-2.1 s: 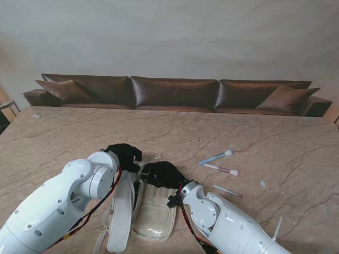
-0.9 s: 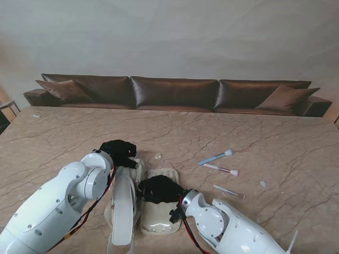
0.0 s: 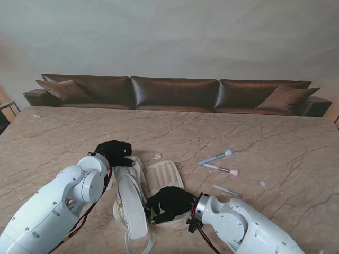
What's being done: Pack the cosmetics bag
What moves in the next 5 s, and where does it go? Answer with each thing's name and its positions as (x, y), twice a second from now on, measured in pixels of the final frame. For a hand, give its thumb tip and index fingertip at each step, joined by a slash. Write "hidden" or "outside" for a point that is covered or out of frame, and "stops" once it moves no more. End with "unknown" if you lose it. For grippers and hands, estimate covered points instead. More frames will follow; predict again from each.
cream cosmetics bag: (147, 194) (149, 193) (151, 192) (155, 196) (159, 200) (161, 201) (162, 202) stops
left robot hand: (134, 163)/(130, 155) (135, 163)/(132, 154) (137, 162)/(133, 154) (142, 164)/(139, 156) (148, 167)/(145, 159) (150, 168)/(147, 160) (151, 170)/(148, 161) (152, 170)/(149, 161) (157, 167)/(154, 158) (150, 175)/(141, 157) (140, 186)/(122, 156)
right robot hand: (151, 222)/(148, 216) (155, 217)/(145, 200) (157, 216)/(146, 192) (156, 213)/(149, 196) (154, 210)/(152, 199) (154, 196)/(152, 192) (154, 189)/(153, 185) (154, 191)/(150, 179) (160, 187)/(157, 171) (166, 186)/(164, 171) (171, 185)/(169, 171)

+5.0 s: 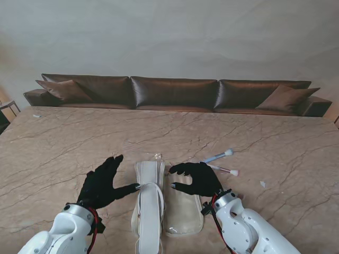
cream cosmetics bag: (164, 203) (164, 203) (164, 203) (161, 203) (155, 202) (156, 202) (157, 202) (156, 198) (148, 191) (143, 183) (142, 180)
left robot hand: (140, 186)/(122, 156) (151, 204)/(133, 169) (157, 214)/(144, 175) (149, 211)/(141, 172) (136, 203)/(129, 165) (137, 199)/(134, 169) (139, 195)/(139, 175) (138, 188)/(138, 173) (129, 174)/(131, 163) (124, 162)/(127, 152) (125, 160)/(128, 149)
right robot hand: (172, 185)/(169, 171) (174, 186)/(171, 173) (175, 185)/(172, 172) (175, 185)/(172, 173) (174, 185)/(171, 173) (175, 185)/(170, 174) (175, 185)/(171, 175) (177, 183)/(173, 173) (179, 179)/(174, 168) (184, 173)/(180, 163) (195, 170)/(191, 161)

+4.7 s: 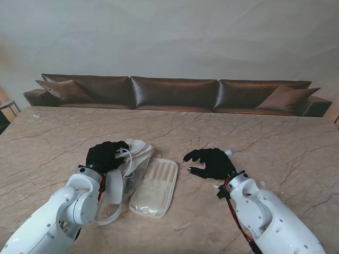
grey makeup brush with brown bristles: (229, 192) (229, 192) (229, 192) (229, 192) (225, 195) (221, 198) (215, 199) (212, 199) (212, 199) (210, 198) (206, 195)
left robot hand: (124, 159)/(128, 148) (126, 161)/(129, 150) (124, 162)/(127, 152) (126, 164)/(129, 153) (126, 164)/(129, 154) (126, 165)/(129, 155) stops
right robot hand: (189, 170)/(184, 160) (199, 170)/(196, 161) (214, 184)/(215, 177) (224, 195)/(221, 185) (220, 197)/(221, 190) (215, 199)/(220, 195) (208, 196)/(214, 194) (207, 195)/(207, 194) (215, 200)/(205, 199) (215, 202)/(203, 200) (205, 198)/(200, 195)

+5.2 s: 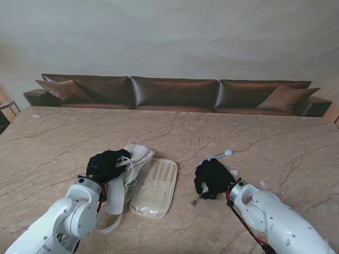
cream cosmetics bag: (142, 181) (142, 182) (143, 184) (143, 185) (143, 185) (143, 185) (144, 185) (144, 186) stops
grey makeup brush with brown bristles: (204, 194) (197, 188) (196, 188) (196, 188) (196, 188) (197, 189) (191, 190) (180, 192) (169, 194) (161, 195) (155, 196)
left robot hand: (127, 167)/(129, 157) (129, 168)/(132, 158) (130, 169)/(134, 160) (132, 169)/(135, 160) (132, 169)/(135, 160) (132, 169)/(135, 160) (133, 169)/(136, 160) stops
right robot hand: (201, 196)/(199, 193) (193, 189)/(189, 184) (195, 189)/(188, 184) (195, 190)/(189, 186) (194, 191)/(190, 189) (195, 192)/(191, 191) (189, 193)/(185, 192) (179, 194)/(175, 194) (169, 195)/(164, 195) (161, 196)/(155, 196) (154, 198)/(149, 198)

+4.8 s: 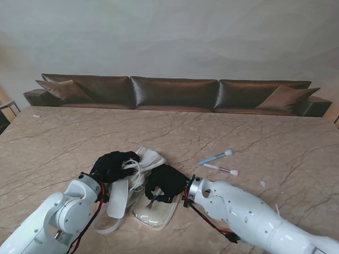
grey makeup brush with brown bristles: (156, 196) (152, 196) (152, 195) (153, 193) (156, 188) (158, 182) (161, 182) stops
right robot hand: (155, 198)/(150, 198) (151, 198)/(146, 198) (151, 198)/(146, 199) (153, 194)/(148, 195) (157, 188)/(152, 188) (159, 183)/(155, 183) (164, 182)/(158, 178) (177, 179)/(170, 171) (204, 175)/(200, 167) (226, 175)/(224, 170) (231, 178)/(226, 175)

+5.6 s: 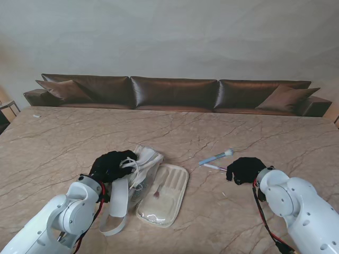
pink makeup brush: (221, 169) (221, 169) (221, 170) (221, 170) (221, 169) (219, 171) (215, 175) (212, 177) stops
right robot hand: (236, 182)/(229, 180) (232, 175)/(227, 172) (231, 173)/(227, 170) (223, 177)/(221, 174) (225, 174)/(223, 168) (227, 176)/(227, 170) (218, 182)/(218, 176) (213, 185)/(212, 179) (215, 182)/(212, 177) (216, 179)/(211, 175) (217, 177)/(211, 174)

